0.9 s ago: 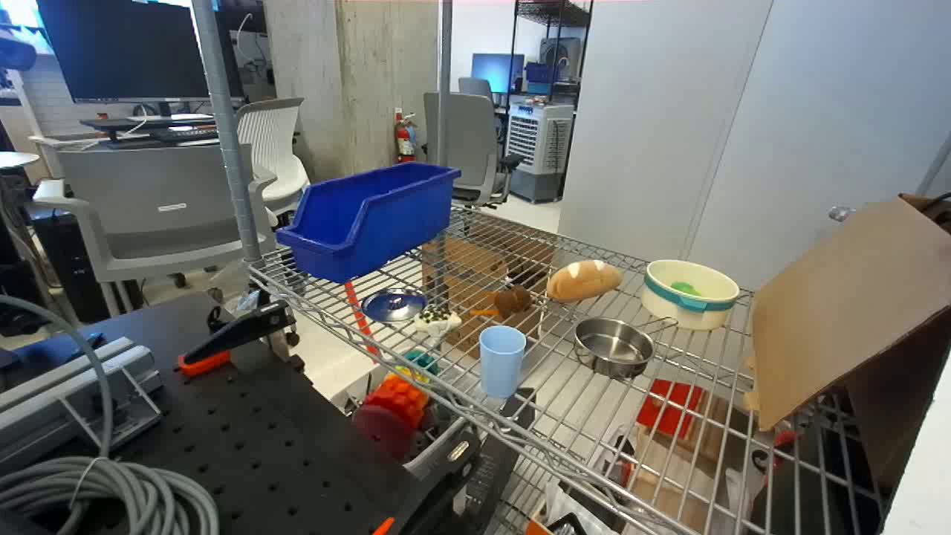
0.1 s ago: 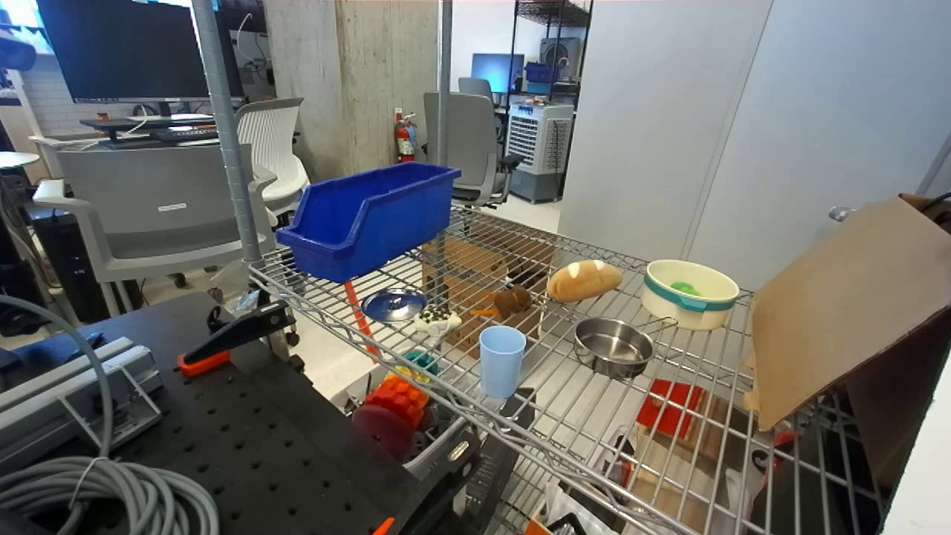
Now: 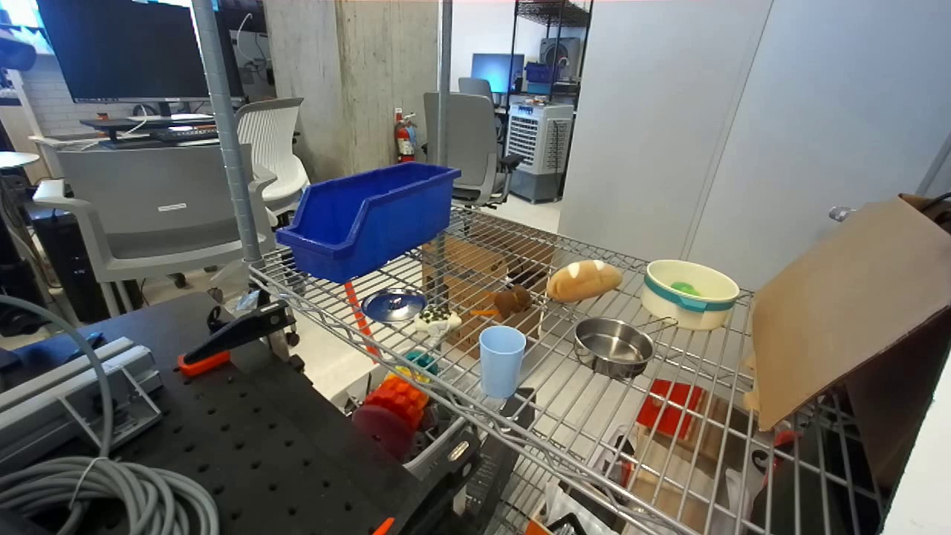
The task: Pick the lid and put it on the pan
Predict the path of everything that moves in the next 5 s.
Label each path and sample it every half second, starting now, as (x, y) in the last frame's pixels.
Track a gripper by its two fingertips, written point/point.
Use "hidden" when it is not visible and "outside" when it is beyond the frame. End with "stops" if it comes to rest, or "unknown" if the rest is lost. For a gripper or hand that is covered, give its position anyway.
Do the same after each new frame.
round steel lid: (394, 305) (394, 305) (394, 305) (394, 305) (394, 305) (394, 305) (394, 305) (404, 293) (425, 269) (467, 242) (541, 245)
gripper: outside (393, 32)/(339, 31) (418, 173)/(379, 155) (425, 251)/(392, 227) (413, 270)/(382, 247) (414, 302)/(387, 277) (409, 309)/(386, 288) (409, 308)/(401, 299) (410, 297)/(405, 292) (471, 235)/(465, 230) (547, 244)/(541, 238)

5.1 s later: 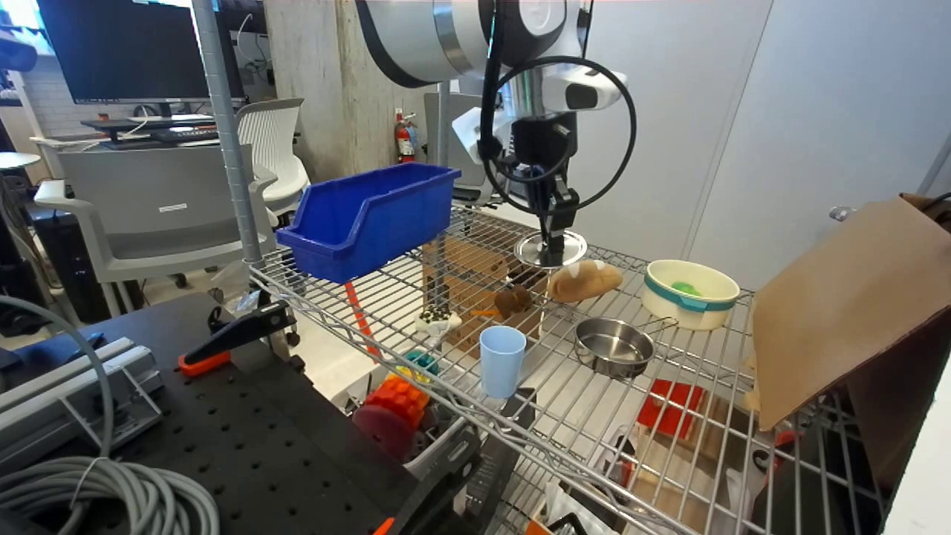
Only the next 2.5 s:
round steel lid: (550, 248) (590, 283) (609, 315) (611, 335) stops
gripper: (554, 248)/(549, 242) (597, 285)/(592, 277) (614, 315)/(610, 307) (615, 335)/(611, 327) (618, 341)/(611, 325) (593, 304)/(574, 276)

